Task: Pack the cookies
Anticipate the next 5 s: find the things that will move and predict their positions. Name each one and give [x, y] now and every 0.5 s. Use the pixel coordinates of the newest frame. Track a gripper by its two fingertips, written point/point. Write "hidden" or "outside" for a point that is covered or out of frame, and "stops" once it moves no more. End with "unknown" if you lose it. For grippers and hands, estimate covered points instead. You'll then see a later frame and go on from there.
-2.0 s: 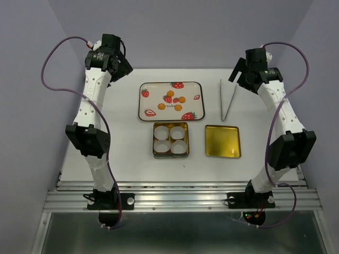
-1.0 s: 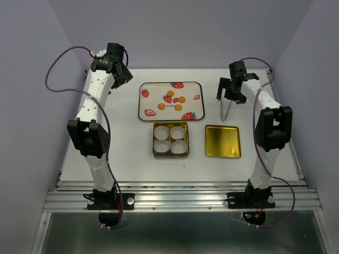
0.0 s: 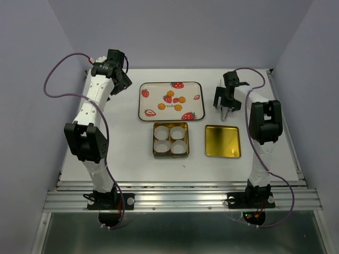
metal tongs: [226, 100] [226, 100] [226, 100] [226, 98] [222, 94] [213, 93] [194, 93] [190, 95] [190, 98] [188, 102] [188, 102]
robot's left gripper: [109, 99]/[124, 88] [109, 101]/[124, 91] [109, 101]/[124, 91] [108, 101]/[123, 91] [109, 101]/[124, 91] [110, 104]/[124, 93] [112, 107]/[127, 96] [112, 107]/[127, 96] [112, 109]/[126, 98] [112, 113]/[126, 103] [112, 113]/[126, 102]
robot's right gripper: [218, 107]/[233, 110] [220, 106]/[232, 108] [223, 106]/[229, 108] [225, 106]/[229, 107] [222, 101]/[227, 101] [209, 93]/[214, 93] [188, 94]/[194, 94] [188, 97]/[197, 98] [188, 101]/[196, 101] [186, 104]/[194, 104] [187, 105]/[193, 104]

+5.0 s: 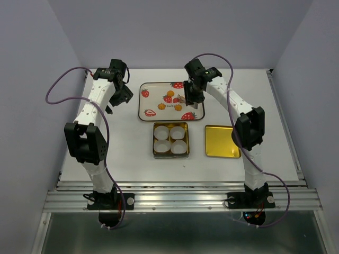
metal tongs: [188, 102] [189, 101] [191, 99] [194, 103] [189, 115] [188, 126] [189, 129] stops
round orange cookie: [182, 99] [183, 97] [184, 95] [184, 99] [177, 112] [174, 125] [175, 128] stops
robot's left gripper: [112, 113]/[126, 102] [114, 113]/[128, 103] [114, 115]/[128, 104] [115, 115]/[129, 104] [118, 114]/[132, 104] [121, 117]/[137, 107] [123, 119]/[139, 110] [123, 122]/[139, 112] stops
robot's right gripper: [187, 105]/[193, 104] [188, 107]/[193, 106] [190, 103]/[196, 103] [193, 105]/[198, 105] [189, 118]/[195, 117] [188, 133]/[193, 131] stops

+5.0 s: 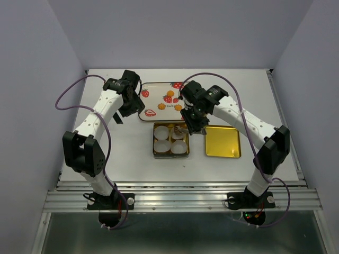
metal tongs: [189, 131] [188, 131] [188, 132] [188, 128] [184, 106] [183, 100] [179, 95] stops
robot's right gripper: [190, 134]/[195, 132] [189, 136]/[195, 133] [188, 136]/[195, 132] [188, 133]/[194, 130] [184, 110]/[191, 107] [182, 103]/[188, 101] [180, 99]/[186, 98] stops

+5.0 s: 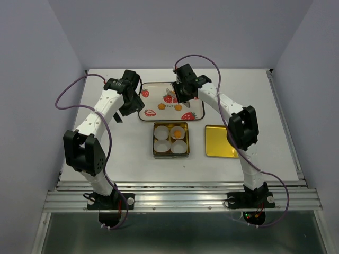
metal tongs: [178, 97] [182, 94] [176, 112] [177, 122] [176, 130] [176, 132] [176, 132] [176, 132] [175, 131] [175, 131] [175, 127]
round orange cookie: [171, 92] [170, 87] [161, 107] [161, 119] [159, 128] [159, 130] [160, 130] [160, 129] [161, 129] [161, 132] [161, 132]
robot's right gripper: [179, 101]/[184, 99] [183, 98]/[188, 96] [178, 115]/[182, 112] [178, 128]/[182, 124] [178, 135]/[182, 132] [178, 136]/[181, 132] [178, 136]/[182, 132] [178, 137]/[182, 133] [176, 136]/[180, 132] stops

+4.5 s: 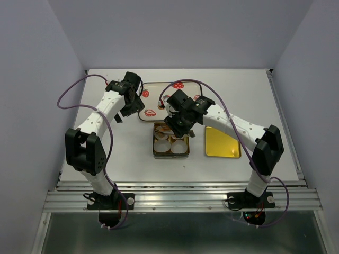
metal tongs: [175, 131] [175, 127] [175, 123] [179, 115] [190, 106] [189, 109] [188, 111] [188, 111] [188, 110] [189, 104] [185, 118]
flower-shaped orange cookie: hidden hidden hidden hidden [178, 107] [178, 107] [178, 107] [178, 107] [180, 106] [180, 98] [170, 114]
robot's left gripper: [122, 121]/[137, 112] [122, 121]/[138, 112] [122, 121]/[138, 112] [122, 119]/[138, 110] [122, 118]/[138, 109] [122, 117]/[138, 107] [122, 116]/[138, 107] [122, 117]/[138, 107] [122, 117]/[138, 108] [122, 117]/[138, 108] [124, 114]/[140, 105]
robot's right gripper: [176, 137]/[181, 132] [175, 136]/[180, 131] [176, 129]/[180, 125] [181, 114]/[187, 111] [191, 109]/[197, 107] [189, 112]/[196, 109] [188, 113]/[196, 110] [188, 114]/[195, 112] [189, 113]/[195, 111] [191, 108]/[196, 106] [186, 121]/[191, 118]

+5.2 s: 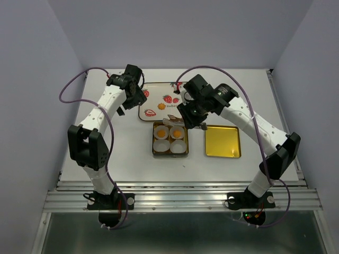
metal tongs: [184, 124] [187, 132] [189, 140] [190, 143] [190, 144] [190, 144] [190, 145] [190, 145] [185, 133] [175, 113] [171, 105]
flower-shaped orange cookie: [169, 121] [172, 130] [175, 139] [176, 143] [176, 143] [177, 144] [177, 146] [177, 148] stops
robot's right gripper: [186, 128]/[190, 124] [190, 145]/[194, 141] [191, 145]/[196, 141] [192, 148]/[196, 144] [192, 148]/[197, 144] [191, 148]/[197, 144] [191, 149]/[197, 144] [191, 149]/[197, 144] [189, 140]/[195, 136] [175, 115]/[181, 111] [174, 108]/[180, 105]

